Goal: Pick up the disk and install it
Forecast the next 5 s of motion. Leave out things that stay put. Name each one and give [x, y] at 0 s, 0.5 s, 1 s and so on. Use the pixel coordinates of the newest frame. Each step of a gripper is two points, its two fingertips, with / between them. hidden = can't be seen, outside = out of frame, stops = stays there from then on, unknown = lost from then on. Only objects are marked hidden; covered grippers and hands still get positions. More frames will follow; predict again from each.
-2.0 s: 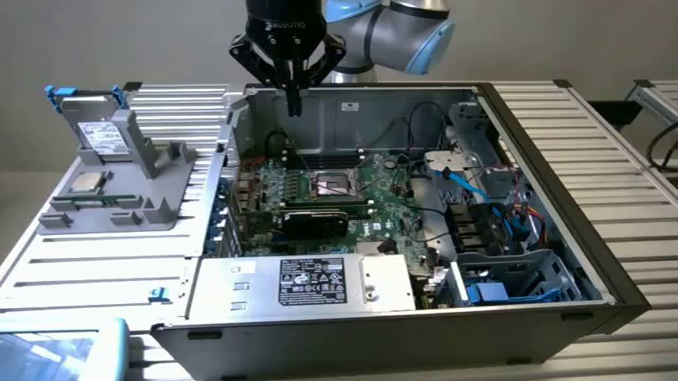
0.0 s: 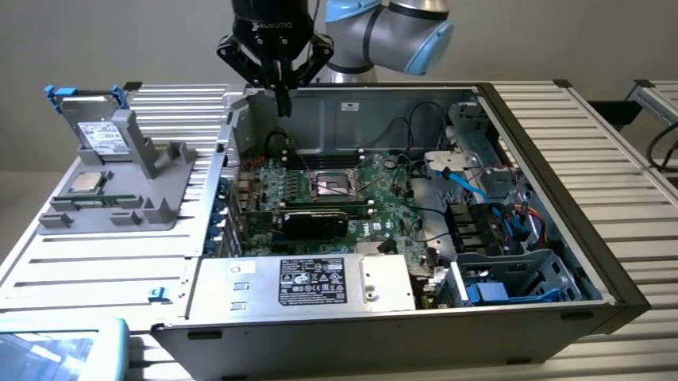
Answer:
gripper: [288, 114]/[287, 114] [280, 114]/[279, 114] [271, 115]/[270, 115] [262, 115]/[261, 115] [252, 115]/[252, 115] [242, 115]/[241, 115] [232, 115]/[232, 115] [223, 114]/[222, 114] [216, 113]/[215, 113] [212, 110]/[211, 110] [208, 107]/[208, 107]

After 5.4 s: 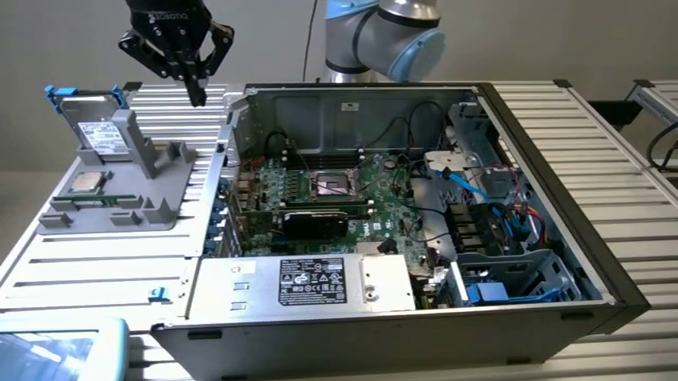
gripper: [203, 106]/[203, 106] [198, 106]/[198, 106] [191, 106]/[190, 106] [177, 107]/[176, 107] [160, 107]/[160, 107] [145, 105]/[144, 105] [136, 101]/[135, 101] [134, 96]/[134, 96] [130, 91]/[129, 91] [120, 88]/[119, 88] [109, 85]/[109, 85]

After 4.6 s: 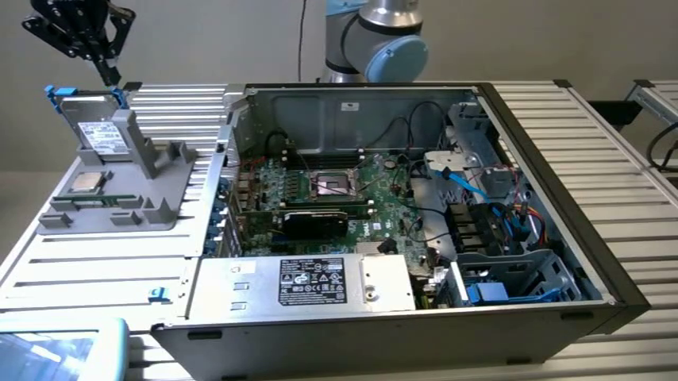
gripper: [118, 87]/[117, 87] [107, 85]/[106, 85] [95, 82]/[95, 82] [89, 78]/[89, 78] [85, 74]/[84, 74] [79, 71]/[78, 71] [72, 69]/[71, 69] [67, 67]/[67, 67] [63, 67]/[63, 67] stops

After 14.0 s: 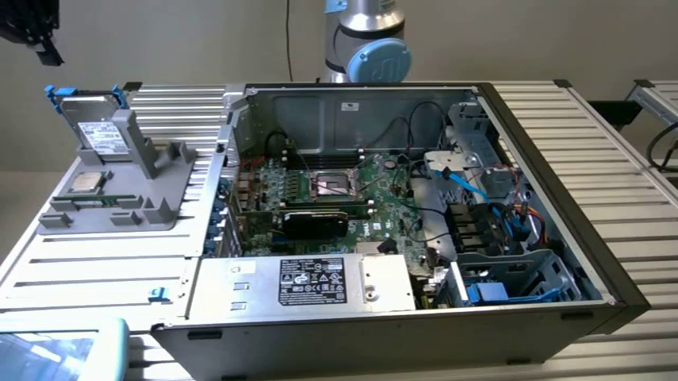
gripper: [57, 69]/[57, 70] [57, 70]/[57, 70] [57, 70]/[57, 70] [57, 70]/[57, 70] [57, 71]/[56, 71] [55, 73]/[55, 73] [56, 74]/[56, 75] [56, 75]/[56, 75] [59, 73]/[54, 77] [63, 69]/[52, 81] [68, 71]/[56, 85]

